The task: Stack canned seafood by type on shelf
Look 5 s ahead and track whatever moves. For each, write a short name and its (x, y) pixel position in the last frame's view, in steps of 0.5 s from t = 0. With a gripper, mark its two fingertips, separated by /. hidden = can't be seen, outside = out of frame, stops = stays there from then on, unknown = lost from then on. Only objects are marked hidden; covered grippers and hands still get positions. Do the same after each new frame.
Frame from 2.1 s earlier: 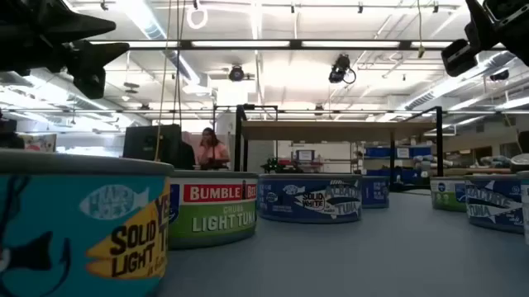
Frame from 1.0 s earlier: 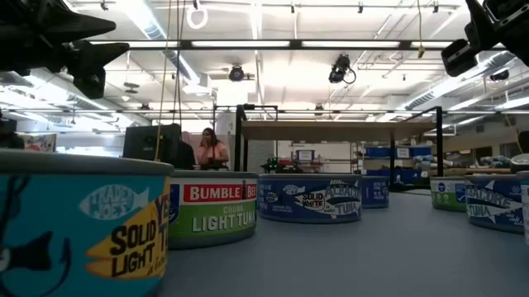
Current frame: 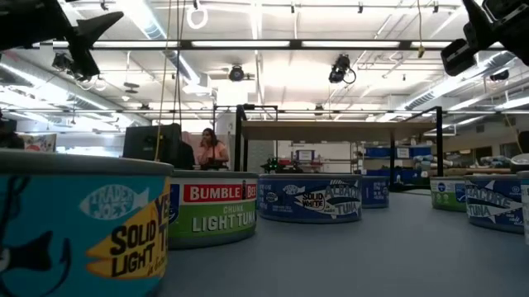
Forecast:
robot's left gripper: (123, 12)/outside outside (169, 22)/outside (147, 110)/(162, 93) (158, 135)/(161, 129) (157, 140)/(157, 139) (173, 133)/(173, 133) (179, 150)/(179, 150) (171, 163)/(171, 163) (176, 163)/(176, 163) (166, 176)/(166, 176)
robot's right gripper: outside outside outside/(428, 6) (387, 23)/(383, 42) (339, 34)/(340, 52) (303, 64)/(305, 82) (286, 69)/(289, 87) stops

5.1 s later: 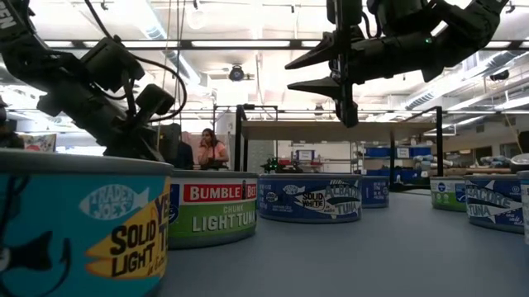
robot's left gripper: (169, 176)/(169, 176) (173, 186)/(173, 186) (171, 189)/(171, 189) (170, 191)/(170, 191) (169, 192)/(169, 192) (170, 192)/(170, 192) (174, 192)/(174, 192) (157, 204)/(157, 204) (156, 173)/(156, 173) (185, 152)/(185, 152) (179, 166)/(179, 166)
robot's right gripper: (287, 68)/(289, 86) (295, 99)/(301, 116) (295, 101)/(301, 118) (297, 108)/(303, 124) (299, 117)/(309, 136) (289, 117)/(299, 138) (265, 123)/(276, 144) (267, 126)/(278, 147) stops

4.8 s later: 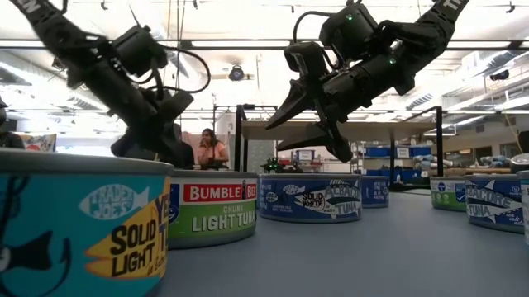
robot's left gripper: (184, 161)/(184, 161) (178, 166)/(178, 166) (181, 182)/(181, 182) (160, 197)/(160, 197) stops
robot's right gripper: (267, 126)/(278, 147) (267, 127)/(278, 147) (268, 128)/(279, 149) (267, 125)/(277, 145) (245, 89)/(250, 101) (238, 109)/(250, 124) (204, 125)/(220, 136) (202, 126)/(219, 136) (202, 126)/(218, 135) (197, 157)/(215, 165) (206, 161)/(218, 167)

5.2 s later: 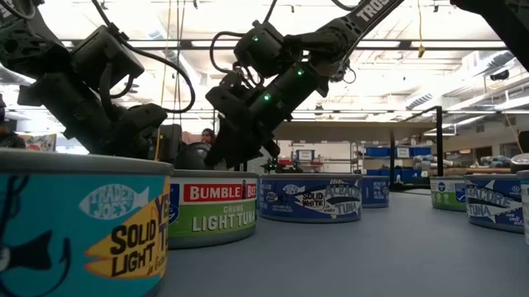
green Bumble Bee tuna can: (200, 166) (197, 151) (237, 115) (286, 84) (279, 95) (280, 99) (277, 103) (275, 106) stops
robot's left gripper: (160, 195)/(160, 195) (160, 195)/(160, 195) (163, 192)/(163, 192) (168, 188)/(168, 188) (167, 189)/(167, 188) (170, 186)/(170, 186) (170, 186)/(170, 186) (173, 183)/(173, 183) stops
robot's right gripper: (208, 161)/(216, 166) (204, 136)/(213, 144) (240, 87)/(248, 99) (289, 70)/(292, 84) (281, 80)/(282, 93) (281, 88)/(284, 101) (276, 87)/(281, 108) (268, 88)/(274, 109) (264, 89)/(270, 110) stops

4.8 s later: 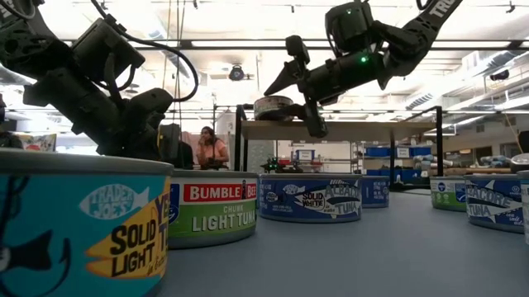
robot's left gripper: (173, 183)/(173, 183) (173, 182)/(174, 182) (173, 183)/(173, 183) (170, 185)/(173, 182) (195, 146)/(196, 141) (227, 86)/(228, 80) (259, 55)/(260, 49) (344, 39)/(345, 31) (381, 91)/(381, 90) (363, 147)/(363, 147) (349, 177)/(349, 177)
robot's right gripper: (266, 94)/(270, 114) (261, 90)/(266, 111) (261, 89)/(265, 109) (251, 59)/(254, 85) (308, 32)/(313, 70) (421, 74)/(435, 106) (470, 108)/(483, 133) (500, 118)/(514, 142) (514, 137)/(526, 155) (509, 136)/(521, 154) (502, 132)/(513, 150)

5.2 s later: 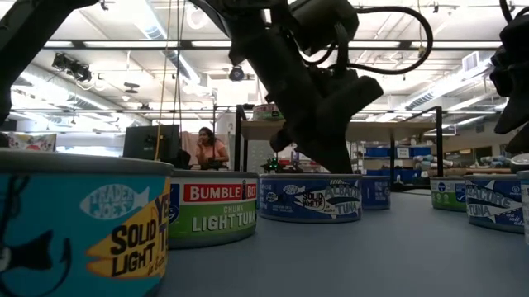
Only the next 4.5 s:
teal Trader Joe's tuna can: (79, 224) (69, 226) stops
green Bumble Bee tuna can: (200, 209) (160, 210) (136, 209) stops
blue albacore tuna can: (310, 198) (281, 204) (265, 209) stops
blue albacore tuna can: (359, 193) (358, 197) (329, 198) stops
green Bumble Bee tuna can: (464, 194) (464, 194) (464, 194) (464, 194) (464, 194) (464, 194) (464, 194) (440, 194) (400, 194) (378, 193)
robot's left gripper: (348, 180)/(348, 180) (337, 186)/(337, 186) (351, 89)/(351, 89) outside (390, 72)/(390, 71) (403, 81)/(403, 81) (371, 70)/(371, 70) (323, 56)/(323, 56) (308, 59)/(308, 59) (278, 129)/(278, 129)
robot's right gripper: (502, 132)/(512, 150) (502, 132)/(512, 150) (475, 90)/(488, 114) (500, 92)/(511, 115) (516, 100)/(527, 124) outside outside outside (420, 186)/(420, 186) (399, 144)/(399, 144)

